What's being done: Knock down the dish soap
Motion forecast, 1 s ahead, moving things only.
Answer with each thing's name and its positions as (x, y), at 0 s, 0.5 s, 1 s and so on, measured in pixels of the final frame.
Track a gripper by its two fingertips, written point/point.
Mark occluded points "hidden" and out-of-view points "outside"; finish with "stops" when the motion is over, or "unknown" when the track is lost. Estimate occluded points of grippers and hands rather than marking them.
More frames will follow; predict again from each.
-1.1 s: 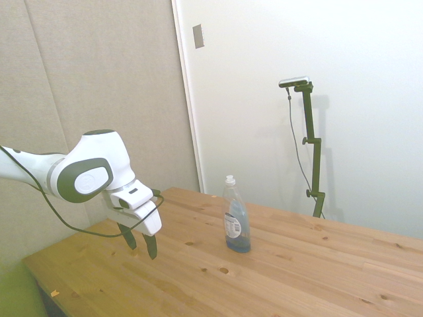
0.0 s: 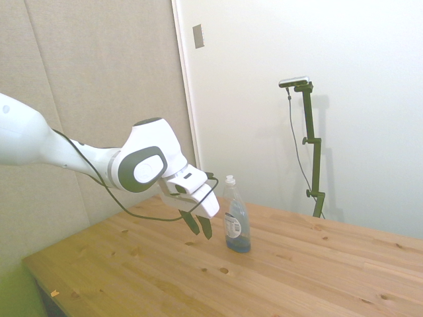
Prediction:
clear bottle of blue dish soap: (236, 219) (236, 219) (245, 213)
robot gripper: (198, 234)/(209, 238) (222, 233)/(224, 234) (236, 213)/(238, 215)

